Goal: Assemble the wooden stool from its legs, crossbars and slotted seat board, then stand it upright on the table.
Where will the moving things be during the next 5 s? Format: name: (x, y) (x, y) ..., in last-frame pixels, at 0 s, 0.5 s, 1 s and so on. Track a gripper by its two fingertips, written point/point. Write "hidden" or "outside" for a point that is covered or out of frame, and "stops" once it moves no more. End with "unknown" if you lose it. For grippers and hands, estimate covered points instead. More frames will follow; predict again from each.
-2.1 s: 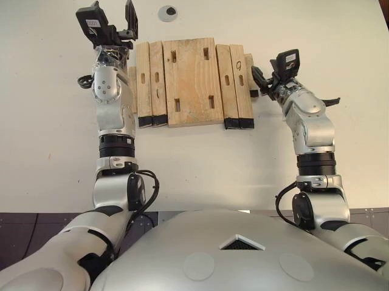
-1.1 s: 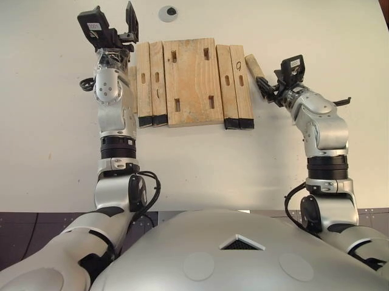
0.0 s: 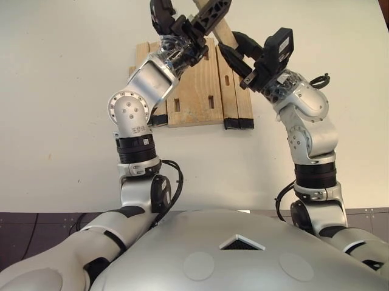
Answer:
wooden leg with black tape: (144, 84) (144, 84) (144, 84) (144, 84) (144, 84) (140, 85) (136, 83) (131, 82) (125, 80) (134, 65) (165, 13)
wooden crossbar with black tape: (220, 27) (219, 28) (187, 34) (134, 44) (120, 59) (125, 61) (123, 59) (116, 59) (107, 59) (114, 58) hidden
plain wooden crossbar: (132, 90) hidden hidden (132, 90) (132, 90) hidden hidden hidden (94, 93) stops
left gripper: (214, 0)/(231, 0) (203, 0)/(216, 0) (170, 10)/(180, 8) (119, 25)/(126, 21) (105, 42)/(111, 39) (113, 47)/(122, 43) (112, 46)/(122, 42) (111, 64)/(126, 60) (109, 86)/(131, 83) (124, 81)/(138, 80) (159, 25)/(168, 23)
right gripper: (219, 44)/(232, 32) (216, 44)/(231, 33) (222, 43)/(239, 32) (232, 42)/(252, 31) (232, 45)/(251, 33) (230, 47)/(249, 35) (228, 48)/(247, 37) (229, 52)/(248, 41) (230, 56)/(249, 45) (234, 47)/(253, 37) (242, 2)/(259, 0)

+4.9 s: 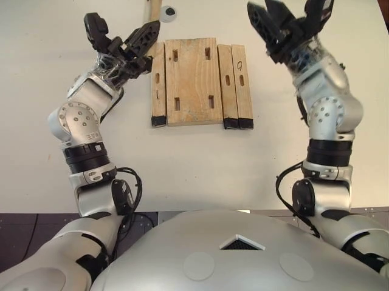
slotted wooden seat board: (194, 82) (194, 82) (194, 82) (194, 81) (193, 79) (192, 75) (191, 72) (189, 68) (188, 68) (187, 69) (187, 74)
wooden leg with black tape: (154, 13) (206, 10) (210, 12) (232, 26) (236, 41) (236, 44) (236, 47) (229, 47) (223, 46) (220, 52) (222, 62)
wooden crossbar with black tape: hidden hidden (191, 0) (200, 10) (197, 37) (195, 41) (193, 45) (186, 47) (181, 50) (179, 57) (180, 67)
left gripper: (151, 24)/(160, 21) (194, 30)/(202, 30) (198, 35)/(206, 36) (159, 44)/(168, 41) (153, 46)/(162, 43) (154, 47)/(163, 45) (155, 49)/(163, 46) (140, 45)/(147, 39) (134, 49)/(135, 35) (136, 50)/(137, 35) (136, 51)/(138, 37)
right gripper: (248, 2)/(266, 0) (218, 0)/(231, 0) (199, 0)/(213, 0) (226, 12)/(238, 7) (221, 46)/(229, 34) (221, 53)/(226, 37) (221, 60)/(223, 41) (217, 63)/(217, 42) (212, 65)/(212, 43) (213, 68)/(216, 46) (230, 66)/(239, 42)

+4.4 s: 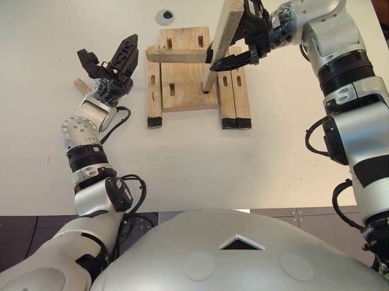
slotted wooden seat board: (187, 68) (187, 73) (187, 79) (187, 82) stops
wooden leg with black tape: (220, 50) (222, 60) (224, 70) (225, 76) stops
wooden leg with black tape and loop mark: (240, 87) (242, 86) (244, 86) (245, 85) (248, 85) (253, 85) (266, 39) (251, 1) (244, 2) (220, 3) (180, 14)
wooden crossbar with black tape: (179, 55) (180, 65) (180, 75) (181, 81) stops
left gripper: (136, 50)/(137, 35) (136, 51)/(138, 36) (137, 52)/(139, 38) (136, 54)/(139, 42) (137, 57)/(140, 47) (121, 24)/(133, 19) (131, 0)/(150, 0) (205, 0)/(217, 0) (210, 0)/(221, 0) (196, 0)/(206, 0) (165, 11)/(175, 14)
right gripper: (210, 69)/(211, 47) (227, 67)/(235, 43) (243, 65)/(258, 38) (246, 75)/(267, 58) (242, 94)/(265, 87) (250, 101)/(269, 94) (263, 60)/(281, 54) (242, 1)/(257, 0) (235, 8)/(251, 0) (245, 7)/(262, 0) (270, 0)/(286, 0)

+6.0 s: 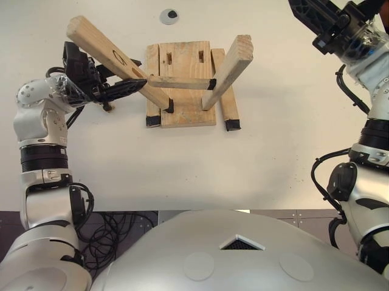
slotted wooden seat board: (186, 84) (187, 83) (190, 83) (193, 80) (195, 75) (197, 71) (202, 67) (206, 66) (202, 64) (200, 63) (202, 92)
wooden leg with black tape: (225, 76) (227, 76) (231, 76) (237, 69) (242, 60) (247, 51) (254, 44) (258, 44) (252, 44) (249, 44) (260, 43)
wooden leg with black tape: (153, 84) (153, 84) (154, 84) (154, 84) (154, 84) (154, 84) (157, 82) (159, 82) (155, 83) (152, 84) (138, 89)
wooden leg with black tape: (226, 88) (227, 89) (226, 88) (229, 88) (232, 87) (235, 87) (239, 85) (243, 85) (241, 84) (240, 83) (246, 82)
wooden leg with black tape and loop mark: (125, 68) (134, 72) (142, 75) (149, 71) (156, 66) (164, 62) (175, 57) (182, 55) (176, 54) (173, 53) (218, 92)
wooden crossbar with black tape: (181, 82) (182, 82) (186, 83) (192, 78) (198, 71) (203, 65) (211, 60) (217, 58) (214, 56) (213, 55) (241, 67)
plain wooden crossbar: (94, 93) (94, 93) (94, 93) (94, 94) (95, 94) (96, 94) (100, 92) (101, 90) (96, 92) stops
left gripper: (141, 63)/(147, 81) (151, 68)/(157, 89) (159, 72)/(165, 93) (165, 68)/(171, 89) (171, 63)/(177, 84) (177, 60)/(184, 80) (188, 56)/(193, 77) (191, 57)/(197, 78) (173, 59)/(183, 85) (157, 38)/(177, 57) (207, 60)/(219, 77)
right gripper: (287, 0)/(304, 0) (285, 0)/(301, 0) (281, 1)/(297, 0) (252, 22)/(263, 18) (216, 49)/(222, 40) (188, 70)/(188, 57) (195, 68)/(195, 54) (217, 65)/(216, 49) (289, 24)/(299, 18) (283, 34)/(305, 20) (248, 45)/(278, 21)

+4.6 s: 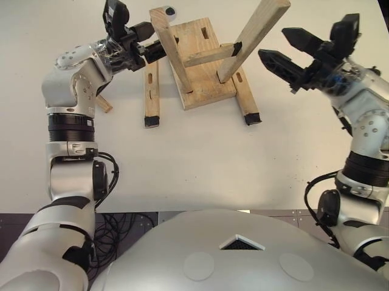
slotted wooden seat board: (200, 63) (203, 99) (194, 99) (194, 99) (197, 100) (204, 103) (208, 103) stops
wooden leg with black tape: (249, 44) (263, 42) (238, 29) (238, 29) (222, 29) (186, 29) (179, 29) stops
wooden leg with black tape: (152, 84) (135, 91) (129, 94) stops
wooden leg with black tape: (240, 83) (247, 81) (251, 74) stops
wooden leg with black tape and loop mark: (173, 53) (230, 102) (256, 82) (255, 82) (252, 69) (246, 37) (244, 30) stops
wooden crossbar with black tape: (213, 55) (248, 70) (239, 61) (239, 59) (232, 52) (215, 35) (212, 31) stops
left gripper: (154, 27)/(179, 40) (220, 68)/(229, 87) (234, 87)/(247, 106) (180, 65)/(188, 76) (167, 71)/(174, 76) (167, 83)/(177, 101) (130, 53)/(150, 65) (91, 58)/(114, 57) (71, 72)/(91, 66) (54, 32)/(74, 29) (79, 0)/(100, 0)
right gripper: (258, 51)/(282, 30) (246, 43)/(277, 18) (215, 18)/(244, 1) (247, 57)/(267, 35) (253, 112)/(267, 89) (221, 108)/(240, 89) (232, 84)/(255, 66) (253, 69)/(277, 52) (264, 67)/(287, 53) (271, 54)/(293, 44) (297, 6)/(308, 2)

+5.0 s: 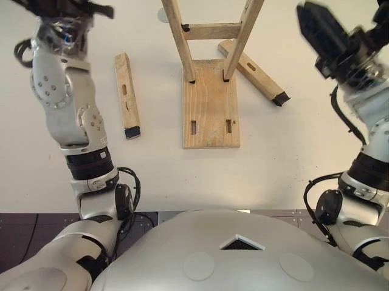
wooden leg with black tape: (253, 73) (253, 73) (253, 73) (253, 73) (253, 73) (253, 73) (256, 73) (258, 72) (261, 72) stops
plain wooden crossbar: hidden hidden (205, 0) (205, 0) (270, 0) (275, 42) (274, 43) (273, 45) (271, 47) (272, 45) (273, 44)
left gripper: (79, 0)/(100, 0) (179, 0)/(201, 0) (193, 0)/(222, 0) (193, 0)/(223, 0) (140, 0)/(176, 0) (83, 0)/(115, 0) (86, 0)/(117, 0) (88, 0)/(119, 0) (91, 0)/(120, 0) (94, 1)/(122, 0) (97, 1)/(124, 1)
right gripper: (297, 6)/(308, 2) (248, 0)/(266, 0) (249, 0)/(264, 0) (247, 0)/(261, 0) (298, 0)/(311, 0) (283, 18)/(295, 18) (278, 22)/(290, 20) (274, 26)/(285, 23) (269, 30)/(280, 25) (268, 55)/(281, 48) (267, 80)/(283, 70)

